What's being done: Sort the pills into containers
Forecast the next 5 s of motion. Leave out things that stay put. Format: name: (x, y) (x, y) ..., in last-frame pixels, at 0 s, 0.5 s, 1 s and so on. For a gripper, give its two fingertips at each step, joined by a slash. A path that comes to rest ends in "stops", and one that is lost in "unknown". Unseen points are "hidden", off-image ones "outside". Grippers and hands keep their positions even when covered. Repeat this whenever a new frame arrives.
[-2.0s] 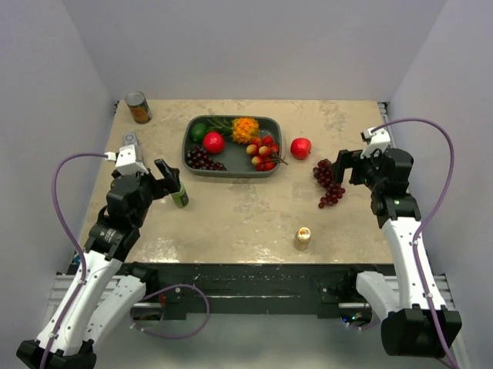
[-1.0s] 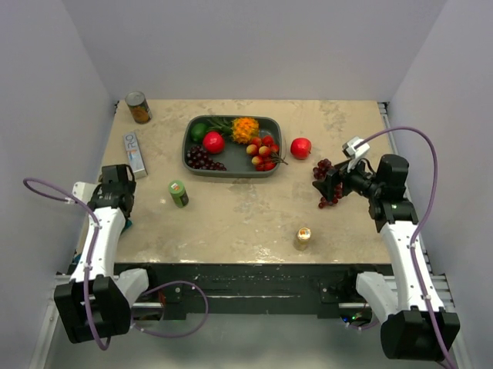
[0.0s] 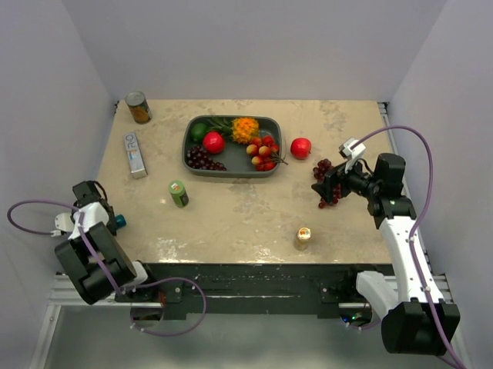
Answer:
teal weekly pill organizer: (97, 231) (120, 228) (176, 230) (213, 233) (217, 230) (217, 228) (217, 228) (225, 229) (244, 230) (252, 230) (253, 230)
robot's left gripper: (110, 233)/(108, 221) (133, 234)/(133, 222) (188, 239)/(191, 228) (227, 246)/(238, 229) (237, 243)/(250, 226) (220, 230)/(243, 226) (176, 219)/(199, 211) (185, 222)/(198, 217) (207, 231)/(216, 228) (214, 228)/(232, 225) (205, 201)/(229, 209)
robot's right gripper: (313, 185)/(332, 170) (313, 185)/(332, 170) (313, 185)/(333, 169) (315, 184)/(334, 168) (315, 184)/(335, 168) (315, 184)/(334, 168) (315, 184)/(334, 168) (315, 185)/(334, 168) (315, 185)/(334, 168) (310, 195)/(325, 175) (282, 227)/(275, 198)

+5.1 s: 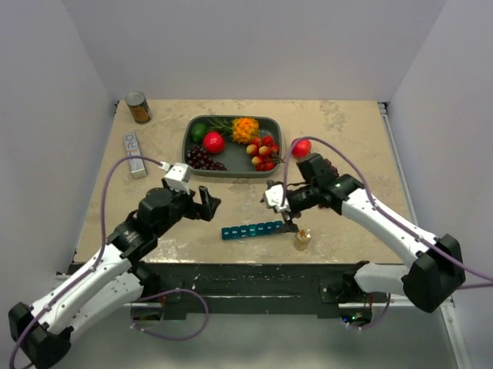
robot's left gripper: (195, 192)/(219, 199) (191, 214)/(210, 212) (205, 237)/(215, 234) (208, 239)/(218, 235) (217, 235)/(226, 231) (221, 236)/(230, 232) (225, 239)/(233, 235) (223, 236)/(232, 231) (227, 235)/(232, 231) (227, 234)/(229, 233) (226, 235)/(229, 233)
robot's right gripper: (270, 232)/(261, 204) (246, 245)/(239, 221) (245, 241)/(241, 223) (243, 240)/(240, 229) (243, 241)/(241, 231) (242, 239)/(240, 228) (245, 242)/(243, 232) (243, 240)/(241, 230) (241, 239)/(239, 229) (242, 238)/(240, 228) (247, 224)/(246, 209)

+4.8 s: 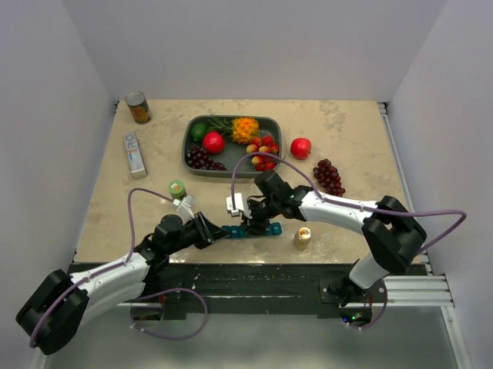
robot's left gripper: (226, 234)/(229, 232) (226, 236)/(229, 234) (226, 237)/(229, 235) (221, 232)/(233, 227) (208, 234)/(222, 232) (221, 228)/(223, 228) (224, 230)/(225, 230) (225, 230)/(226, 230) (226, 231)/(227, 231) (227, 232)/(228, 231) (222, 220)/(234, 220)
robot's right gripper: (244, 234)/(243, 220) (245, 217)/(246, 205) (246, 215)/(250, 195) (267, 196)/(273, 171) (281, 201)/(285, 173) (285, 215)/(290, 189) (285, 216)/(289, 190) (275, 222)/(276, 199) (259, 230)/(259, 227) (255, 226)/(255, 224) (271, 206)/(272, 187)

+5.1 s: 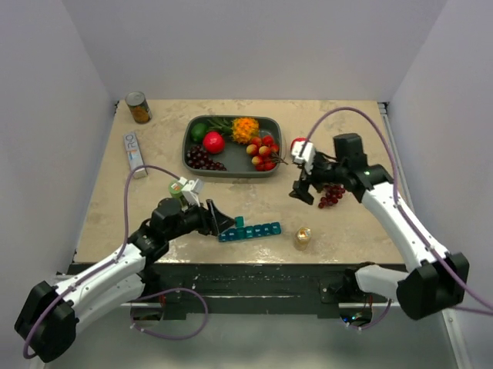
clear bottle of yellow pills: (302, 239) (302, 239) (302, 239) hidden (277, 223) (266, 220) (264, 212) (267, 206) (269, 215) (269, 219) (271, 221)
gold bottle cap: (304, 233) (304, 233) (304, 233) hidden hidden hidden hidden hidden (258, 214) (259, 218) (260, 220)
robot's left gripper: (224, 218)/(236, 221) (268, 231)/(276, 253) (303, 221)/(308, 246) (308, 230)/(310, 245) (284, 218)/(293, 230) (253, 207)/(264, 210) (258, 197)/(269, 199) (255, 195)/(268, 197) (243, 206)/(255, 234) (258, 211)/(264, 240) (264, 216)/(266, 226)
robot's right gripper: (289, 195)/(297, 169) (304, 185)/(318, 164) (304, 186)/(318, 165) (304, 186)/(318, 165) (303, 190)/(315, 168) (277, 219)/(276, 192) (268, 223)/(266, 199) (263, 217)/(262, 204) (272, 227)/(269, 214) (274, 231)/(269, 217) (275, 234)/(271, 220)

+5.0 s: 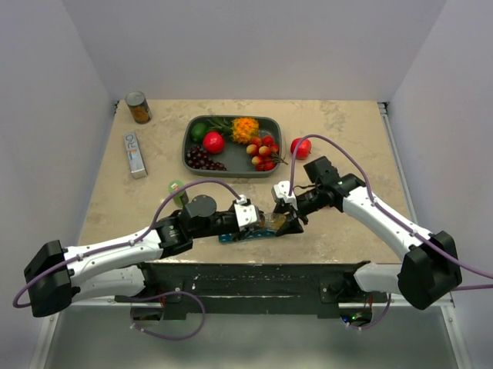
clear bottle of yellow pills: (271, 221) (270, 214) (274, 209) (277, 210) (279, 213) (279, 211) (280, 208) (281, 204) (281, 209) (282, 213) (282, 215)
gold bottle cap: (260, 221) hidden (265, 204) (266, 208) hidden hidden hidden (270, 201) (270, 207) (270, 212) (270, 213)
robot's left gripper: (264, 216)/(266, 226) (255, 213)/(263, 214) (254, 215)/(271, 211) (247, 214)/(254, 243) (268, 204)/(271, 231) (272, 210)/(275, 221) (270, 208)/(277, 205) (260, 216)/(273, 219) (238, 212)/(248, 241) (256, 213)/(261, 244) (262, 209)/(266, 240)
robot's right gripper: (275, 234)/(271, 220) (269, 225)/(267, 211) (277, 217)/(276, 204) (280, 225)/(278, 210) (282, 226)/(279, 211) (282, 227)/(280, 212) (282, 220)/(281, 206) (282, 215)/(282, 202) (283, 221)/(282, 207) (283, 225)/(281, 210) (284, 227)/(282, 212)

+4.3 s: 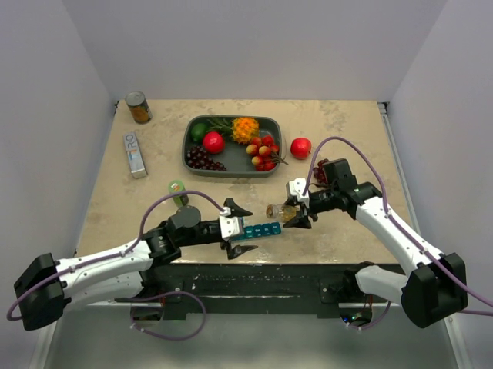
robot's left gripper: (252, 215)/(258, 245) (259, 210)/(264, 241) (269, 202)/(274, 233) (273, 207)/(275, 226) (272, 210)/(277, 221) (264, 209)/(270, 207) (254, 207)/(260, 201) (204, 231)/(216, 230) (190, 240)/(205, 239) (196, 237)/(218, 239) (209, 233)/(229, 238)

